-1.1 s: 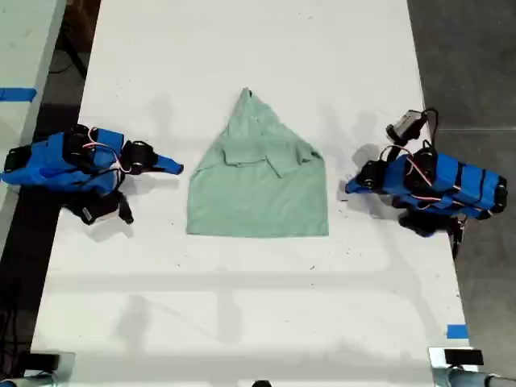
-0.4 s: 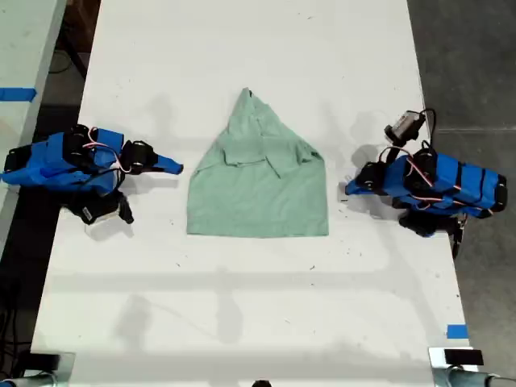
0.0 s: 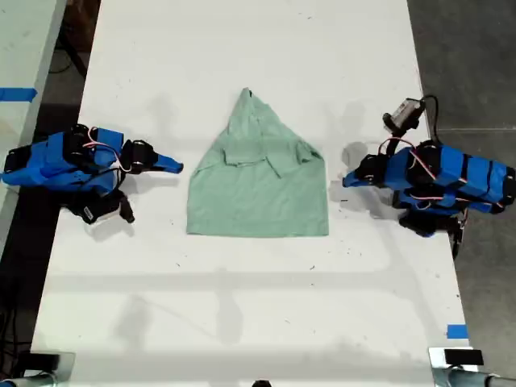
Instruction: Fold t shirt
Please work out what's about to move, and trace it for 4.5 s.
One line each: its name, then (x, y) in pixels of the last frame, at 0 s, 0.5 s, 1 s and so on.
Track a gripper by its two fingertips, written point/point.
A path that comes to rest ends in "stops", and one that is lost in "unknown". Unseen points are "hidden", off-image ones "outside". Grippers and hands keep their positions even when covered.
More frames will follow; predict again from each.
green t-shirt: (257, 182) (258, 182) (261, 183) (250, 180) (246, 178) stops
robot's right gripper: (346, 182)/(346, 182) (323, 183)/(332, 186) (321, 180)/(323, 181) (282, 173)/(284, 173) (261, 183)/(274, 182) (293, 171)/(306, 171) (340, 184)/(342, 184) (341, 188)/(342, 188) stops

